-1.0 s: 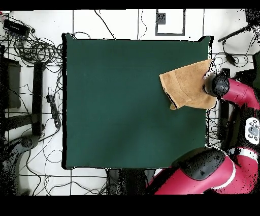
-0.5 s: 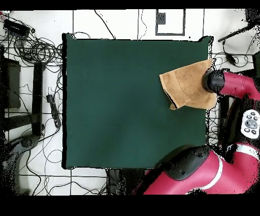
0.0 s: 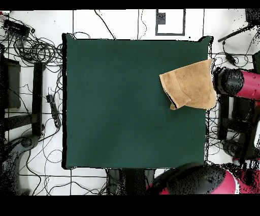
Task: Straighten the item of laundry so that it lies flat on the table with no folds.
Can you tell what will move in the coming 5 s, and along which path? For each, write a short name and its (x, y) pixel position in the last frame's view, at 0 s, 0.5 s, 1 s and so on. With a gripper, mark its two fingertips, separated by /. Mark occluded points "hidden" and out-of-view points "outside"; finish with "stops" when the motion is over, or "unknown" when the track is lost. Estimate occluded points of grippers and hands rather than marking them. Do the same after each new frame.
gripper: (227, 73)/(235, 77) (241, 73)/(250, 78) (232, 74)/(240, 79) (217, 73)/(224, 78) (211, 71)/(218, 76) (204, 68)/(211, 73) (201, 70)/(209, 75) (200, 71)/(208, 75) (190, 71)/(197, 76) (176, 76)/(183, 80) (170, 75)/(177, 78)

